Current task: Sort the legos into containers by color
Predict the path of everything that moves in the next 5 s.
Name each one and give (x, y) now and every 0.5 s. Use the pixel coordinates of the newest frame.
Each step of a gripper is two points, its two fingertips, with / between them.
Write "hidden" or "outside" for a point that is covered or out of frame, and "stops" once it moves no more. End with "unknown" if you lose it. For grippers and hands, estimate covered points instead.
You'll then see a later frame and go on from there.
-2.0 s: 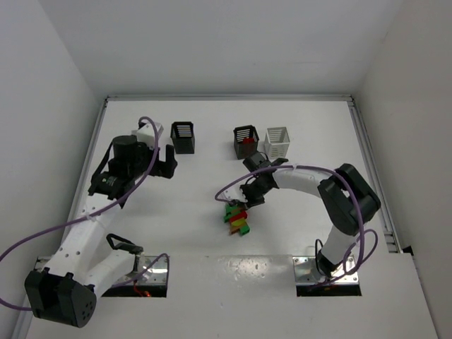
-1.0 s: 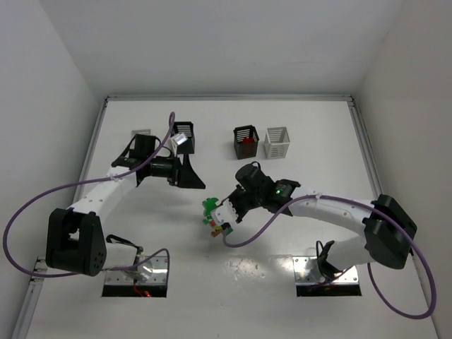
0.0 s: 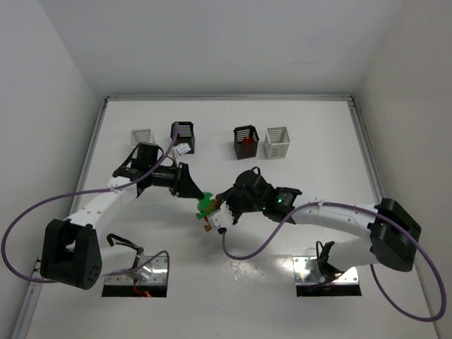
green lego brick: (206, 196) (193, 181) (148, 124) hidden hidden hidden hidden hidden hidden hidden hidden
green lego brick: (203, 204) (209, 214) (211, 217) (212, 216) (213, 216) (212, 214) (205, 209) (201, 203) (200, 201) (184, 167) (161, 146)
brown lego plate: (213, 205) (217, 215) (219, 217) (220, 216) (221, 215) (220, 213) (212, 210) (210, 204) (209, 202) (212, 208) hidden
long green lego plate: (206, 213) (210, 222) (212, 225) (213, 225) (213, 224) (212, 223) (205, 218) (202, 211) (201, 209) (205, 217) (207, 216)
red lego brick: (213, 215) (217, 224) (220, 227) hidden hidden hidden (212, 221) (209, 215) (208, 212) (212, 218) hidden
brown lego plate: (212, 226) (217, 235) (220, 239) (220, 238) (220, 237) (219, 236) (212, 231) (208, 224) (207, 222) (212, 228) (213, 228)
robot's left gripper: (202, 194)/(204, 195) (189, 178)/(192, 179) (140, 122)/(147, 122) (130, 135)/(137, 135) (132, 138)/(139, 137) (141, 136)/(156, 138) (190, 185)/(196, 193) (199, 194)/(202, 201) (202, 199)/(204, 203) (187, 164)/(189, 166) (144, 128)/(151, 129)
robot's right gripper: (217, 200)/(216, 198) (221, 209)/(220, 207) (224, 213)/(223, 211) (224, 213)/(223, 211) (225, 213)/(224, 211) (224, 211)/(223, 209) (217, 204)/(216, 202) (214, 199)/(213, 197) (213, 198)/(212, 196) (218, 206)/(217, 204) (218, 203)/(217, 200)

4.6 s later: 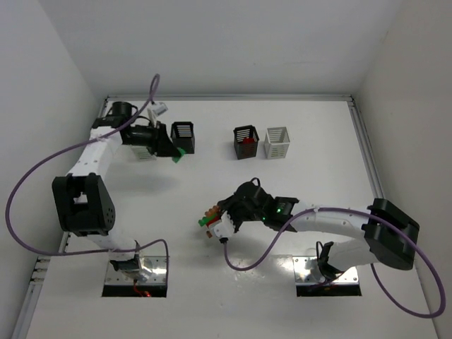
green lego brick: (178, 155) (156, 143) (142, 138) hidden hidden hidden hidden hidden hidden hidden hidden
brown lego plate: (213, 210) hidden hidden hidden (200, 151) (201, 149) (201, 148) (204, 144) (202, 134) (179, 132) (177, 124)
long green lego plate: (207, 220) (206, 214) (206, 211) (201, 185) (195, 158) (195, 153) (194, 152) (194, 158) (188, 163) (160, 155) (159, 158)
red lego brick: (214, 220) hidden hidden hidden (198, 162) (197, 160) (196, 159) (197, 164) (191, 169) (162, 160) (162, 165)
lime lego brick: hidden hidden (213, 220) (204, 195) (195, 168) (193, 165) (192, 164) (194, 170) (187, 175) (160, 167) (159, 171)
brown lego plate: (214, 231) (212, 227) (211, 225) (200, 199) (189, 171) (187, 168) (187, 168) (187, 172) (181, 178) (155, 170) (154, 174)
small green lego brick: hidden hidden (218, 226) (206, 202) (193, 177) (190, 174) (190, 173) (191, 178) (184, 183) (159, 175) (158, 179)
robot's left gripper: (178, 152)/(181, 154) (141, 128)/(148, 129) (135, 131)/(144, 131) (137, 130)/(150, 130) (173, 152)/(181, 154) (184, 160)/(190, 163) (187, 164)/(191, 166) (188, 171)/(191, 172) (182, 176)/(185, 177) (153, 168)/(157, 168) (153, 171)/(156, 172)
robot's right gripper: (218, 207)/(217, 205) (219, 203)/(218, 200) (221, 201)/(220, 199) (218, 184)/(218, 182) (212, 160)/(213, 158) (211, 160)/(213, 157) (210, 158)/(212, 156) (216, 150)/(217, 148) (206, 137)/(207, 135) (189, 139)/(190, 137) (186, 127)/(187, 125)

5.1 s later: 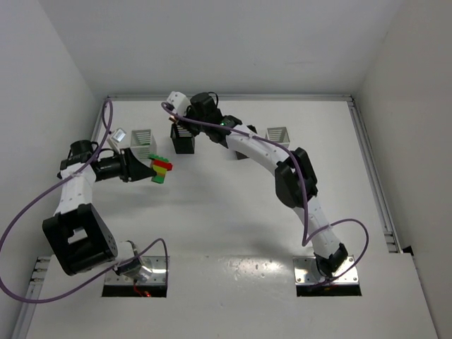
long green lego plate: (159, 158) (159, 160) (160, 163) (173, 171) (183, 173) (186, 173) (188, 174) (191, 172) (198, 167) (212, 178) (228, 201)
red lego brick: (162, 165) (161, 166) (162, 169) (175, 178) (184, 180) (187, 180) (190, 180) (192, 179) (198, 174) (213, 184) (230, 207)
lime lego brick: (159, 171) (158, 172) (159, 175) (171, 183) (180, 186) (183, 185) (185, 186) (187, 184) (193, 178) (209, 188) (227, 211)
brown lego plate: (154, 174) (153, 175) (154, 177) (165, 184) (173, 185) (176, 185) (178, 185) (180, 185) (181, 185) (181, 181) (184, 178)
small green lego brick: (157, 179) (156, 179) (156, 182) (167, 190) (176, 192) (179, 192) (181, 193) (182, 193) (182, 193) (183, 189) (185, 184)
robot's left gripper: (153, 171)/(156, 172) (151, 170)/(154, 171) (151, 173)/(154, 175) (166, 179)/(168, 185) (176, 181)/(178, 187) (177, 180)/(179, 186) (179, 180)/(181, 187) (180, 181)/(182, 188) (180, 180)/(182, 187) (179, 176)/(181, 182) (181, 173)/(183, 177)
robot's right gripper: (184, 124)/(186, 123) (185, 131)/(189, 125) (184, 143)/(189, 131) (193, 163)/(191, 152) (194, 175)/(191, 165) (190, 180)/(188, 169) (188, 176)/(187, 170) (190, 176)/(189, 170) (198, 163)/(198, 158) (211, 182)/(212, 177) (227, 199)/(229, 194)

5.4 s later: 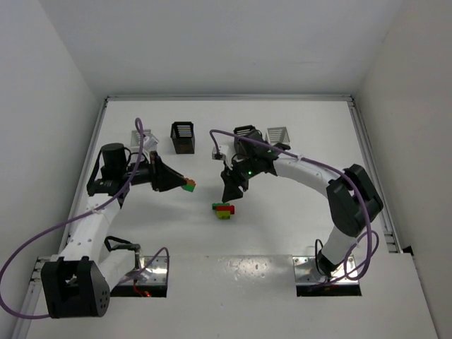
brown lego plate: (186, 182) (198, 193) (198, 193) (198, 191) (199, 190) (200, 189) (197, 188) (196, 184) (200, 172) (214, 153) (217, 150)
small green lego brick: (188, 187) (198, 201) (199, 201) (200, 199) (201, 198) (202, 198) (200, 197) (198, 195) (194, 187) (184, 169) hidden
robot's left gripper: (184, 177)/(187, 181) (197, 189)/(197, 194) (198, 189)/(198, 194) (199, 187)/(200, 193) (199, 186)/(200, 192) (195, 184)/(199, 196) (195, 183)/(199, 196) (198, 188)/(199, 194) (198, 190)/(199, 195) (168, 150)/(175, 152) (139, 133)/(147, 132)
robot's right gripper: (223, 200)/(224, 192) (214, 189)/(211, 178) (211, 194)/(209, 183) (206, 197)/(205, 186) (204, 199)/(203, 192) (205, 198)/(205, 193) (204, 197)/(203, 192) (200, 193)/(199, 189) (205, 181)/(205, 177) (219, 162)/(221, 157) (221, 159)/(224, 154)

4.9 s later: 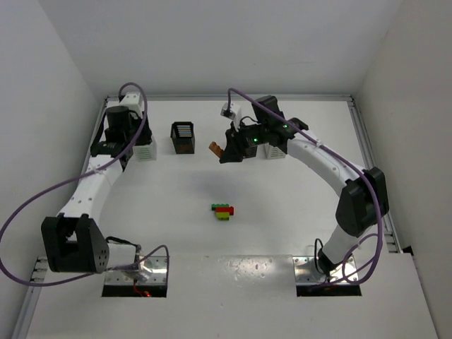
brown lego plate: (217, 150) (217, 150) (208, 135) (190, 122) (179, 121) hidden hidden hidden hidden hidden hidden
robot's left gripper: (142, 131)/(151, 131) (136, 135)/(144, 134) (133, 135)/(146, 134) (121, 116)/(139, 115) (129, 126)/(146, 126) (130, 126)/(147, 126) (133, 128)/(151, 131) (130, 127)/(149, 131) (129, 128)/(149, 131) (130, 130)/(149, 133) (131, 132)/(150, 135)
robot's right gripper: (221, 160)/(223, 155) (221, 159)/(224, 154) (219, 154)/(222, 149) (193, 130)/(197, 126) (182, 128)/(186, 124) (179, 132)/(189, 123) (199, 146)/(203, 138) (247, 217)/(246, 210) (247, 216)/(245, 206) (239, 215)/(239, 206) (232, 216)/(231, 207)

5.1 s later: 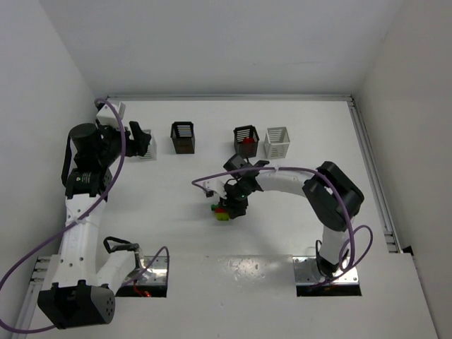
long green lego plate: (220, 206) (218, 204) (205, 181) (200, 190) (198, 193) (197, 193) (196, 192) (196, 191) (190, 178) (161, 138) (144, 136)
red lego brick: (225, 210) (222, 208) (212, 186) (206, 193) (205, 196) (204, 196) (203, 196) (203, 196) (201, 198) (204, 201) (209, 199)
lime lego brick: (222, 215) (220, 213) (209, 192) (205, 200) (203, 204) (202, 203) (200, 203) (200, 203) (198, 204) (201, 207) (206, 206)
robot's left gripper: (130, 131)/(150, 135) (137, 142)/(155, 145) (172, 169)/(181, 176) (184, 176)/(189, 184) (187, 189)/(189, 198) (188, 193)/(190, 200) (189, 192)/(190, 196) (190, 190)/(190, 192) (184, 175)/(186, 176) (156, 138)/(158, 139) (141, 132)/(143, 132)
robot's right gripper: (231, 218)/(230, 208) (229, 212)/(229, 207) (219, 190)/(218, 184) (214, 199)/(212, 193) (214, 202)/(213, 197) (212, 202)/(211, 196) (210, 202)/(209, 197) (210, 202)/(209, 197) (208, 203)/(207, 198) (212, 207)/(211, 202) (217, 206)/(216, 200)

